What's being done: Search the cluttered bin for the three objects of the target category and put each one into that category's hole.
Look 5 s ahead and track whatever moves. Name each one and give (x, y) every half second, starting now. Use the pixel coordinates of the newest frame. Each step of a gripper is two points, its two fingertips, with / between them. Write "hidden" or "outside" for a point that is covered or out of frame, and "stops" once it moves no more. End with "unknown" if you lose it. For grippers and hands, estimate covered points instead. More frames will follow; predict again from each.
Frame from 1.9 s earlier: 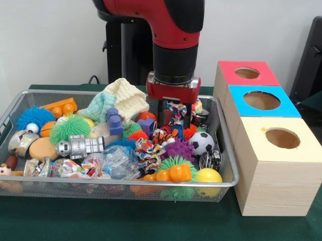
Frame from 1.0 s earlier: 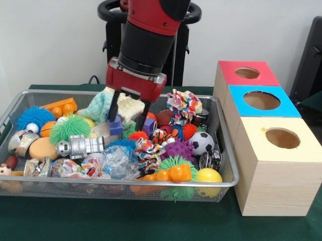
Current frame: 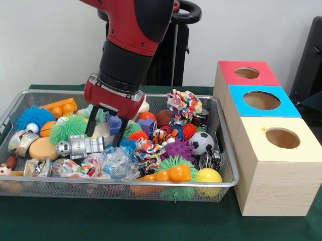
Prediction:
crushed clear plastic bottle: (120, 163) (120, 163) (120, 163) (120, 163) (120, 163) (118, 164) (114, 168) (114, 168) (114, 169) stops
gripper: (108, 143)/(88, 135) (112, 145)/(91, 137) (118, 148)/(97, 140) (127, 153)/(108, 147) (138, 154)/(119, 148) (146, 160)/(127, 155) (142, 164)/(124, 158) (130, 162)/(112, 154) (111, 157)/(93, 148) (108, 157)/(90, 147) (107, 163)/(88, 154)

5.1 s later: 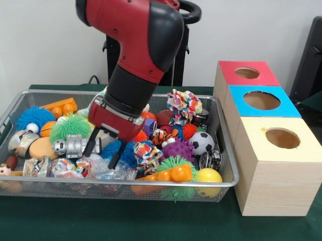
crushed clear plastic bottle: (113, 171) (115, 170) (124, 169) (125, 168) (125, 168) (123, 170) (122, 171) stops
orange toy building block: (164, 179) (166, 179) (174, 177) stops
gripper: (105, 165)/(86, 155) (102, 167)/(83, 158) (122, 167)/(103, 159) (123, 167)/(103, 160) (123, 167)/(104, 160) (120, 169)/(101, 162) (119, 172)/(101, 164) (119, 172)/(101, 165) (119, 172)/(101, 166) (119, 173)/(100, 166) (118, 175)/(99, 169)

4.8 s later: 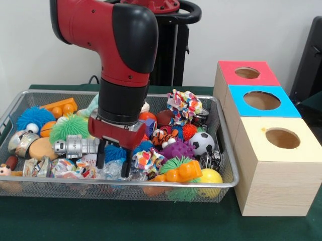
crushed clear plastic bottle: (120, 173) (120, 173) (120, 173) (122, 173) (122, 173) (122, 173) (122, 173) (123, 172) (127, 170) (135, 170) (134, 169)
orange toy building block: (174, 177) (174, 177) (174, 177) (174, 177) (174, 177) (174, 176) (174, 175) (174, 175) (172, 175) (169, 174) (168, 173)
gripper: (118, 175)/(99, 168) (118, 175)/(99, 169) (117, 175)/(102, 170) (114, 175)/(114, 175) (114, 175)/(113, 174) (115, 174)/(112, 173) (117, 174)/(114, 173) (118, 174)/(115, 173) (124, 175)/(120, 174) (143, 178)/(135, 175) (144, 178)/(132, 174)

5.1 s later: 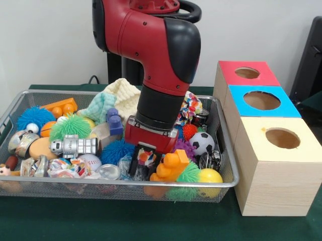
crushed clear plastic bottle: (133, 169) (130, 168) (129, 170) (128, 171) stops
gripper: (144, 178)/(132, 175) (144, 174)/(129, 170) (146, 171)/(127, 166) (146, 172)/(127, 167) (143, 171)/(125, 166) (143, 171)/(125, 166) (158, 168)/(138, 163) (169, 163)/(149, 159) (154, 156)/(134, 151) (136, 153)/(116, 148) (131, 160)/(111, 155)

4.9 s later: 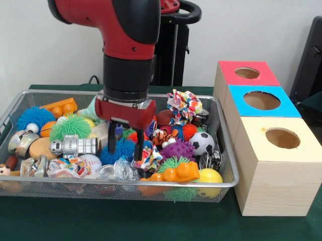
crushed clear plastic bottle: (126, 172) (128, 174) (131, 175) (131, 175) (130, 176) (129, 176) (130, 176) (133, 175) (134, 175) (139, 162) (149, 126)
crumpled multicolored paper: (146, 159) (148, 158) (150, 157) (150, 157) (150, 157) (151, 155) (151, 155) (152, 154) (152, 154) (148, 152) (145, 156)
gripper: (132, 157)/(112, 152) (132, 169)/(114, 164) (137, 172)/(119, 168) (138, 172)/(119, 168) (135, 175)/(117, 170) (133, 181)/(115, 176) (133, 182)/(115, 178) (124, 180)/(123, 180) (125, 181)/(124, 180) (127, 173)/(126, 172) (137, 134)/(136, 134)

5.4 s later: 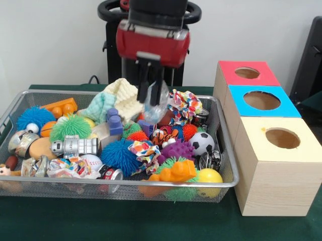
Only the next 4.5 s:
crushed clear plastic bottle: (156, 101) (211, 74) (257, 70) (264, 80) (253, 92) (250, 94) (242, 92) (233, 90) (234, 89) (250, 86)
gripper: (144, 102)/(143, 102) (193, 74)/(192, 74) (262, 64)/(261, 64) (261, 78)/(260, 78) (246, 92)/(245, 92) (245, 94)/(243, 93) (237, 92)/(236, 92) (225, 91)/(224, 90) (225, 90)/(224, 90) (244, 86)/(243, 86)

